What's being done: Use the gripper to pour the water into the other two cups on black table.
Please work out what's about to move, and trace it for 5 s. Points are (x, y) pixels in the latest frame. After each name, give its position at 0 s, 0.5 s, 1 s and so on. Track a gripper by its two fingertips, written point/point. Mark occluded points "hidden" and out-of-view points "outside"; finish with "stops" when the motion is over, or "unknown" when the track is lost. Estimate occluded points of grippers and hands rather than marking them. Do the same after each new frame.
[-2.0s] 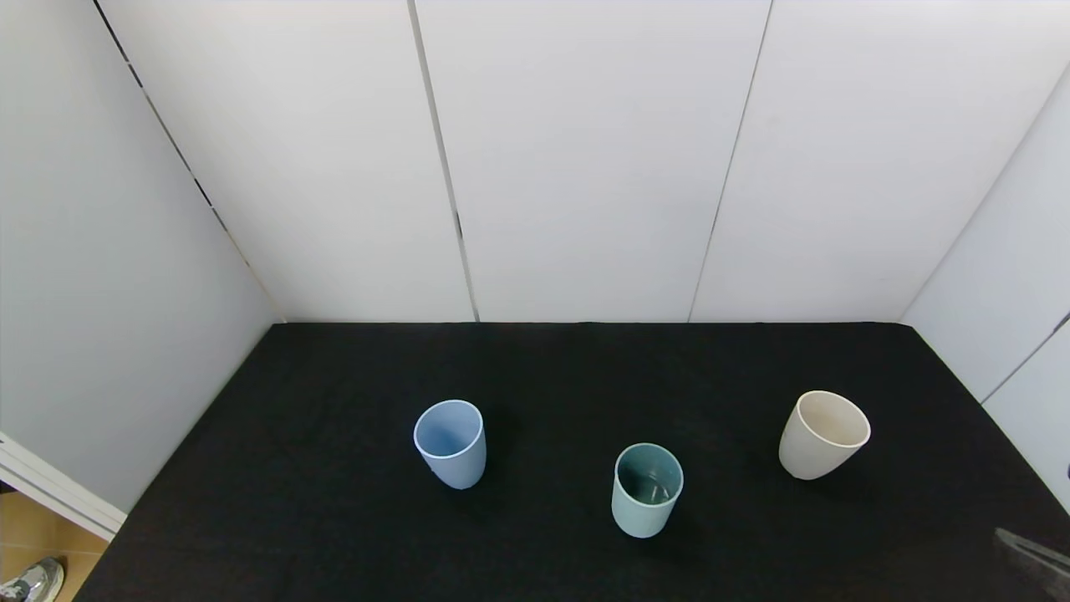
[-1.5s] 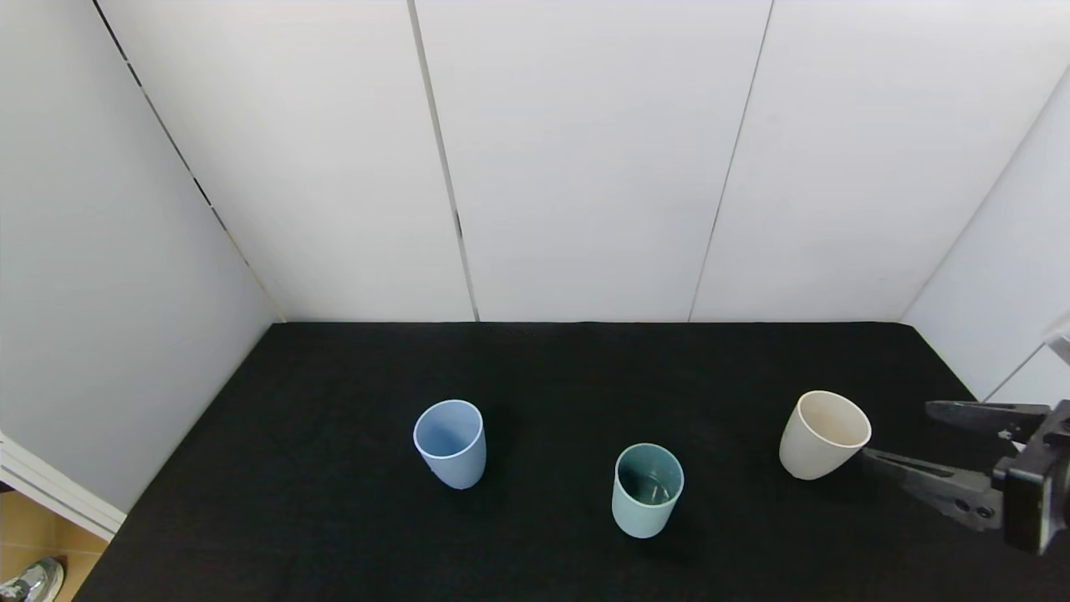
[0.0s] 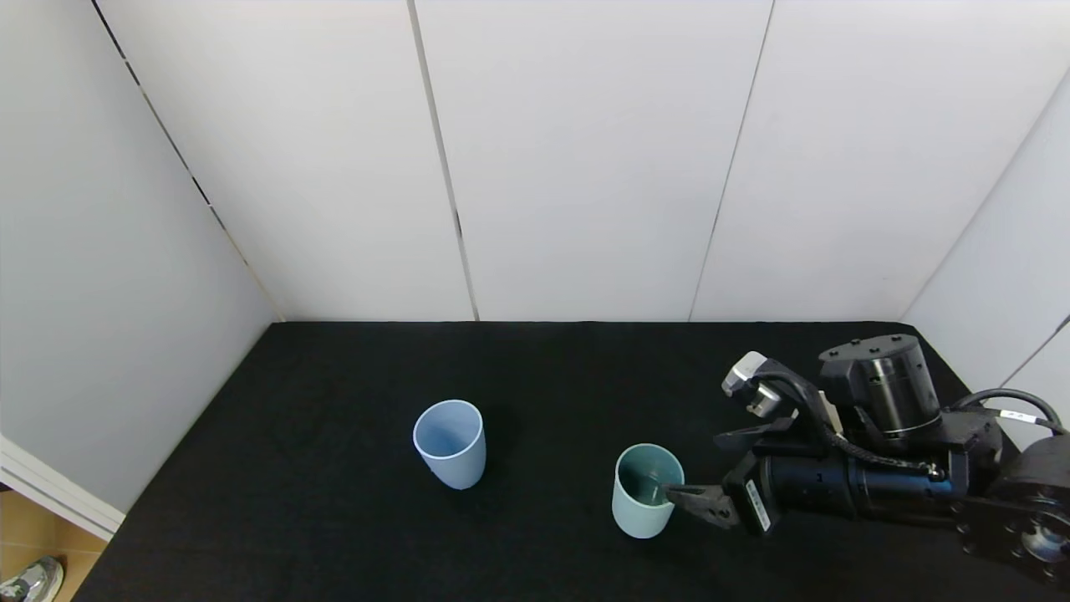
teal cup: (647, 490) (647, 490) (647, 490) (645, 489) (645, 487) (645, 479) (676, 427) (768, 380) (855, 393) (942, 406) (966, 396)
robot's right gripper: (671, 490)/(719, 442) (642, 508)/(688, 458) (621, 508)/(667, 460) (615, 512)/(660, 464) (621, 506)/(652, 472) (620, 501)/(652, 467) (639, 445)/(675, 416) (745, 381)/(785, 360) (864, 383)/(911, 360) (914, 425)/(961, 389) (930, 418)/(973, 376)

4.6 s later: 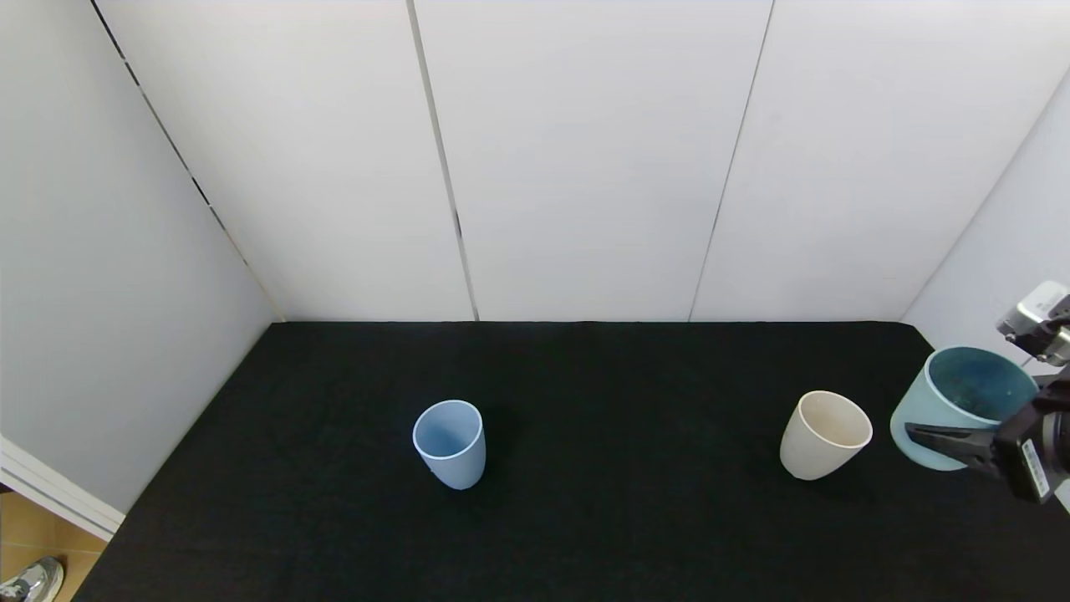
teal cup: (960, 408) (962, 394) (943, 383) (924, 373) (905, 369) (899, 369) (896, 370) (892, 370) (886, 368) (877, 364) (862, 337)
robot's right gripper: (917, 427)/(963, 390) (932, 416)/(975, 374) (927, 405)/(962, 359) (916, 404)/(943, 354) (907, 405)/(926, 353) (910, 403)/(922, 349) (918, 397)/(920, 342) (913, 396)/(913, 340) (911, 394)/(911, 338) (882, 401)/(897, 347) (864, 362)/(892, 310)

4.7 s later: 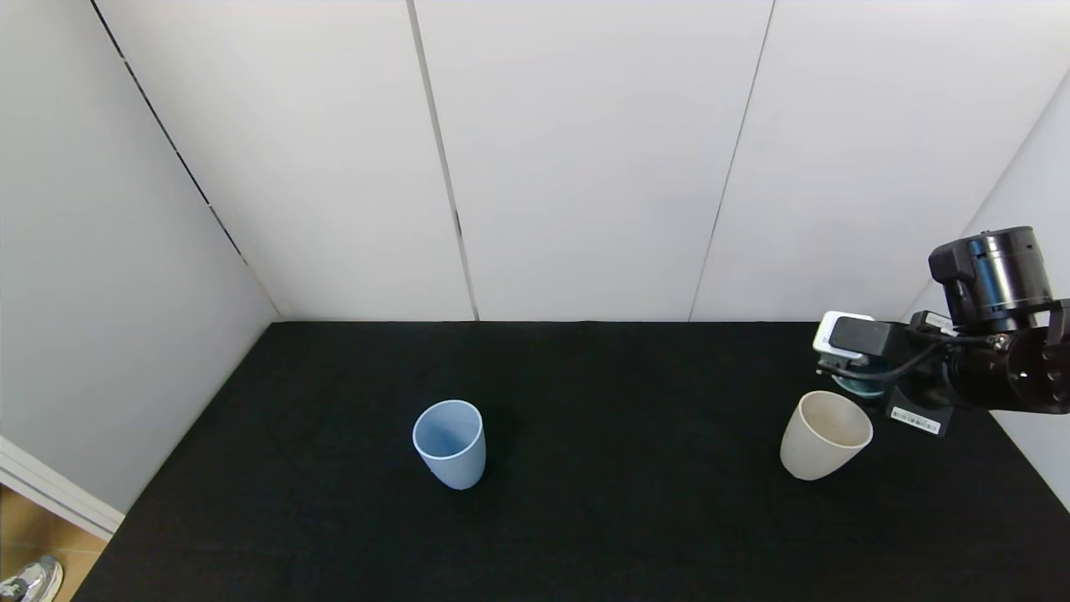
teal cup: (874, 363) (849, 325) (719, 304) (561, 322) (499, 355) (477, 372) (476, 375) (488, 368) (500, 361) (503, 353) (497, 335)
robot's right gripper: (868, 398)/(888, 346) (839, 353)/(869, 302) (697, 329)/(735, 280) (549, 357)/(586, 306) (528, 384)/(556, 332) (521, 407)/(538, 354) (496, 402)/(512, 350) (494, 397)/(505, 345) (496, 384)/(501, 334) (503, 375)/(503, 327) (498, 353)/(493, 308)

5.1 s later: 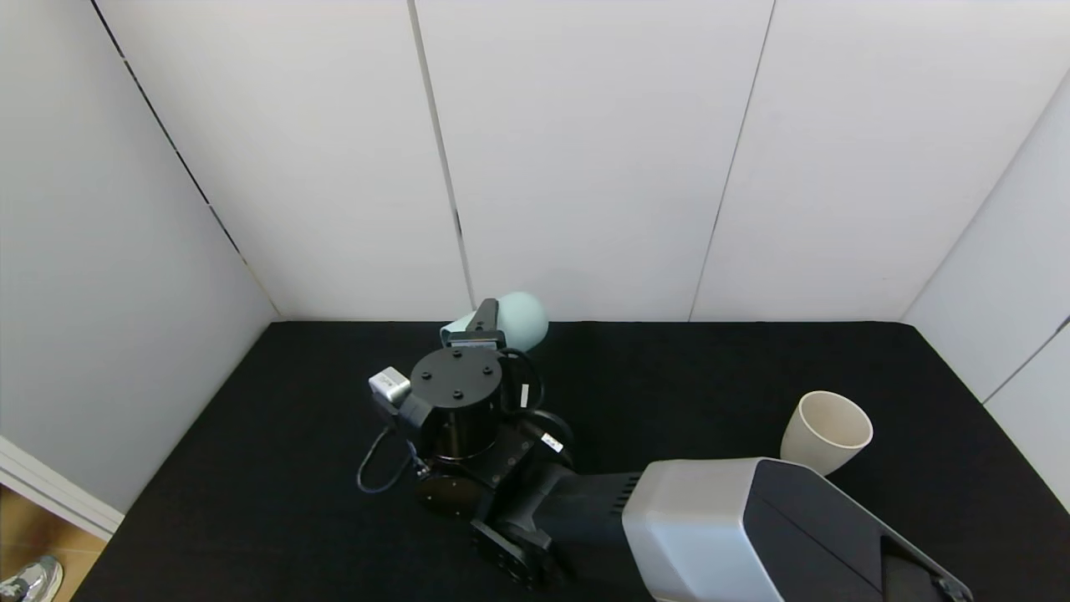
teal cup: (495, 329) (497, 334) (502, 332) (520, 365) (538, 402) (585, 421) (626, 424) (651, 435) (649, 457) (642, 473) (640, 470)
robot's right gripper: (499, 351)/(492, 306) (501, 355)/(492, 312) (504, 348)/(499, 303) (521, 386)/(525, 341) (540, 448)/(573, 402) (558, 447)/(604, 408) (600, 443)/(648, 416) (620, 446)/(667, 423) (616, 462)/(660, 440) (614, 484)/(657, 461) (611, 484)/(663, 456)

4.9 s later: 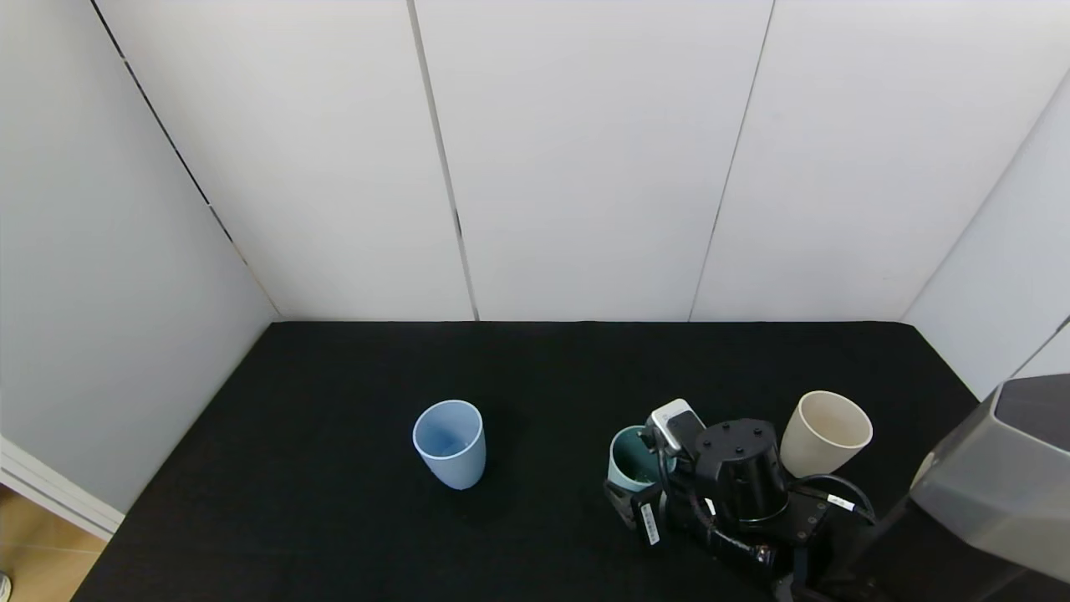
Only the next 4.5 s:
robot's right gripper: (611, 484)/(662, 457) (610, 463)/(671, 432) (638, 424)/(709, 390) (779, 377)/(862, 340) outside outside outside outside outside outside

